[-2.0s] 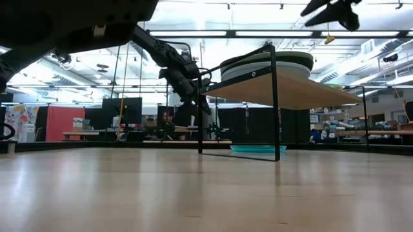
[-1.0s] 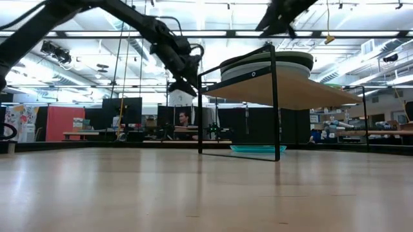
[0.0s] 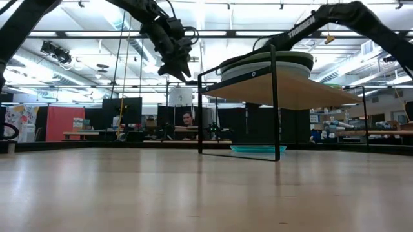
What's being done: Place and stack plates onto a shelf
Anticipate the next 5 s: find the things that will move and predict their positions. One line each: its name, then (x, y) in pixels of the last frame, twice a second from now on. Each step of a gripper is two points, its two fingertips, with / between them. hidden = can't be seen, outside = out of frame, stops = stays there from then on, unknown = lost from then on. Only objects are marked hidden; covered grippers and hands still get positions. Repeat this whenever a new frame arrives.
stack of green and white plates: (267, 68) (267, 68) (267, 68) (270, 66) (273, 64) stops
robot's right gripper: (245, 107)/(248, 110) (247, 115)/(250, 118) (253, 125)/(255, 128) (253, 133)/(255, 137) (250, 134)/(252, 137) (251, 135)/(253, 138) (250, 138)/(250, 141) (250, 143)/(251, 145) (249, 141)/(250, 143) (243, 137)/(244, 139) (249, 147)/(250, 148)

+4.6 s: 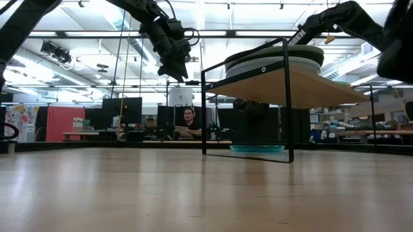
translucent teal plate: (257, 149) (255, 145) (254, 141) (252, 140) (243, 141) (232, 129) (223, 106) (229, 82) (250, 65) (273, 50) (297, 48)
robot's left gripper: (183, 82)/(187, 78) (183, 82)/(187, 78) (183, 82)/(187, 78) (183, 83)/(186, 79) (174, 69)/(177, 65) (161, 40)/(162, 33) (147, 59)/(148, 53) (143, 78)/(142, 72) stops
robot's right gripper: (244, 140)/(244, 141) (250, 148)/(251, 149) (250, 149)/(250, 150) (249, 150)/(249, 150) (242, 136)/(242, 136) (233, 119)/(233, 119) (226, 96)/(226, 96) (234, 76)/(234, 76) (254, 58)/(254, 58) (275, 37)/(275, 37) (300, 43)/(300, 43)

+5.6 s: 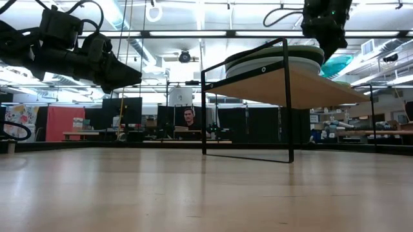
translucent teal plate: (327, 68) (328, 74) (330, 80) stops
robot's left gripper: (142, 80)/(141, 75) (142, 80)/(141, 75) (142, 80)/(141, 75) (142, 80)/(141, 75) (144, 70)/(143, 63) (145, 67)/(144, 62) (133, 82)/(133, 77) (125, 89)/(125, 85) (122, 96)/(121, 93) (120, 86)/(119, 83) (115, 75)/(113, 72)
robot's right gripper: (321, 63)/(321, 63) (322, 73)/(322, 74) (321, 73)/(322, 74) (320, 72)/(323, 75) (311, 61)/(314, 64) (301, 36)/(303, 40) (320, 32)/(320, 38) (336, 35)/(336, 41) (343, 32)/(341, 40) (344, 31)/(342, 38) (353, 20)/(350, 28)

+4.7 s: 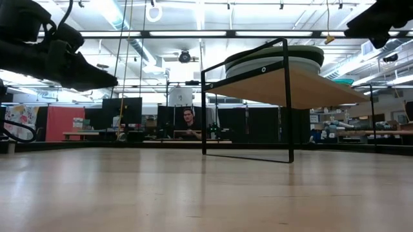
robot's left gripper: (117, 83)/(116, 80) (115, 73)/(113, 69) (115, 71)/(113, 67) stops
robot's right gripper: (347, 28)/(344, 35) (351, 24)/(348, 32) (329, 28)/(325, 37) (330, 21)/(325, 29) (328, 25)/(323, 32) (330, 36)/(325, 41) (327, 47)/(322, 52) (326, 61)/(322, 64) stops

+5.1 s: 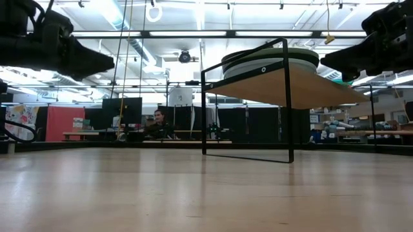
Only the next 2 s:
robot's left gripper: (114, 66)/(113, 62) (113, 58)/(112, 53) stops
robot's right gripper: (324, 60)/(320, 64) (325, 51)/(321, 55) stops

